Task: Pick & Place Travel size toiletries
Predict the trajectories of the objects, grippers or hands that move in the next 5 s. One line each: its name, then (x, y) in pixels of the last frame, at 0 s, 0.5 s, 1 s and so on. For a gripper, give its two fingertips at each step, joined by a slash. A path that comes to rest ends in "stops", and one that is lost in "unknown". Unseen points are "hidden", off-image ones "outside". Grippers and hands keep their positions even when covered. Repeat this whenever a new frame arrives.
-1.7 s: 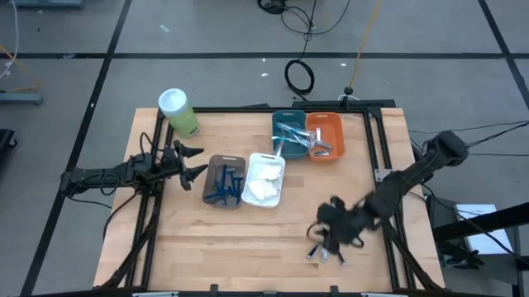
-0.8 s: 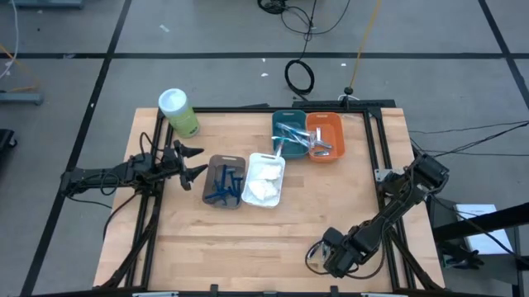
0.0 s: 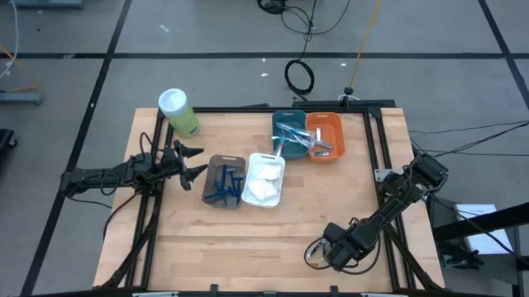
silver nail clipper: hidden hidden hidden hidden (316, 144) hidden hidden (328, 134) stops
robot's right gripper: (342, 244)/(343, 242) (336, 227)/(337, 225) (292, 218)/(292, 216) (285, 157)/(286, 156) (322, 131)/(324, 130) (323, 140)/(327, 136) (310, 156)/(314, 150) (311, 230)/(312, 223) (327, 236)/(335, 232) (332, 245)/(340, 242) (333, 231)/(336, 230)

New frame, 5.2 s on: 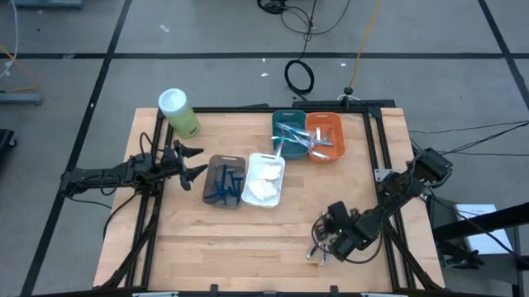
robot's right gripper: (327, 219)/(329, 218) (313, 196)/(315, 195) (294, 171)/(296, 170) (321, 140)/(323, 139) (323, 139)/(327, 138) (302, 157)/(305, 152) (302, 231)/(304, 225) (322, 257)/(328, 254) (320, 263)/(327, 260) (323, 261)/(327, 259) (331, 247)/(333, 245)

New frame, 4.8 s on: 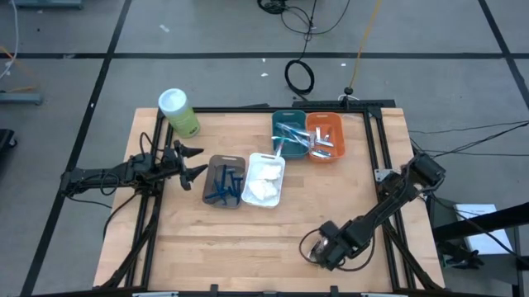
robot's right gripper: (330, 255)/(332, 254) (321, 229)/(323, 227) (312, 187)/(314, 186) (321, 139)/(324, 138) (318, 138)/(328, 132) (286, 210)/(287, 201) (303, 262)/(301, 249) (313, 258)/(309, 247) (309, 251)/(308, 246) (284, 227)/(284, 225) (301, 145)/(302, 144)

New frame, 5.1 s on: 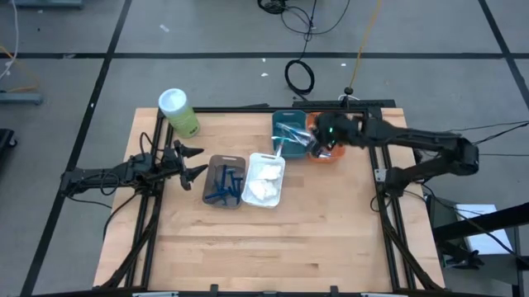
robot's right gripper: (310, 135)/(311, 134) (323, 127)/(326, 124) (320, 140)/(327, 134) (338, 143)/(343, 137) (340, 143)/(343, 136) (334, 148)/(339, 140) stops

